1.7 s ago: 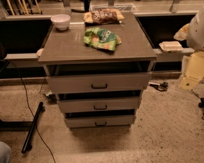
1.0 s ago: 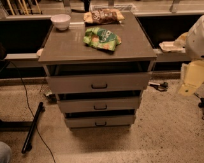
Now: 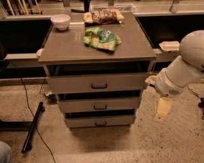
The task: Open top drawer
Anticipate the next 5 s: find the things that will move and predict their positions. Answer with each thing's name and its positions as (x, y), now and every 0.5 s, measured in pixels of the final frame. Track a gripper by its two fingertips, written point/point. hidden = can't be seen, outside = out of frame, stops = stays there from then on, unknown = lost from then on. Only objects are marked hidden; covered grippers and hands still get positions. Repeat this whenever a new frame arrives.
robot gripper with yellow fingers: (146, 81)/(158, 120) (137, 79)/(149, 116) (129, 77)/(140, 112) (122, 74)/(132, 107) (116, 69)/(126, 101) (116, 70)/(125, 101) (117, 69)/(127, 99) (119, 68)/(128, 96) (119, 70)/(127, 97) (120, 74)/(126, 97) (121, 83)/(124, 93)

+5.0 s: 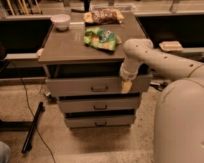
grey drawer with black handle: (99, 78) (99, 82) (99, 83) (99, 82) (99, 82) (99, 82) (99, 82) (99, 82) (99, 84) (100, 87) (100, 91)
robot gripper with yellow fingers: (121, 83)/(124, 93) (121, 86)/(124, 93) (121, 87)/(124, 93) (121, 87)/(124, 93) (121, 87)/(124, 93) (121, 83)/(126, 97) (120, 80)/(129, 101) (121, 80)/(131, 106) (124, 85)/(133, 107) (127, 93)/(132, 107) (127, 91)/(135, 111)

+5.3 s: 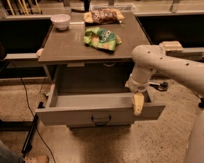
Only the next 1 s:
robot gripper with yellow fingers: (126, 85)/(137, 114) (127, 82)/(140, 112) (130, 74)/(149, 103)

